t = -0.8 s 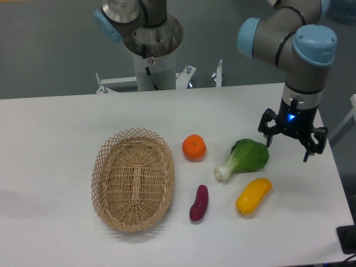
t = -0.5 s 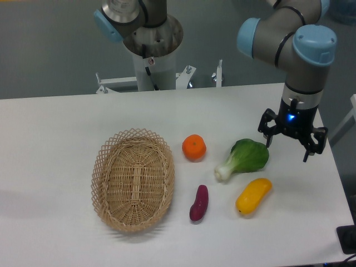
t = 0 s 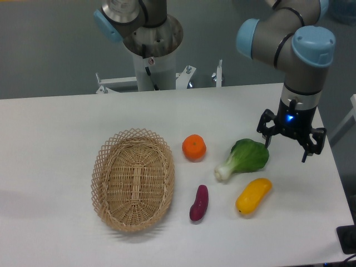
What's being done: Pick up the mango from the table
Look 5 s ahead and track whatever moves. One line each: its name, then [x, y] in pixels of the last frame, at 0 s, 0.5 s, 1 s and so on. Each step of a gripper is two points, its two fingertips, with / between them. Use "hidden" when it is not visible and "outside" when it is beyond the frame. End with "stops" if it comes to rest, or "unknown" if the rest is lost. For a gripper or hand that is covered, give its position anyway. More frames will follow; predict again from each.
yellow mango: [254, 196] [254, 196] [254, 196] [254, 196] [254, 196] [254, 196] [253, 196] [253, 196] [258, 196] [256, 190] [252, 182]
gripper: [302, 160]/[268, 147] [298, 164]/[265, 151] [284, 189]/[252, 177] [270, 204]/[240, 191] [266, 205]/[237, 191] [267, 203]/[239, 189] [261, 206]/[235, 193] [256, 205]/[240, 196] [262, 204]/[247, 197] [261, 200]/[242, 195] [261, 186]/[240, 182]

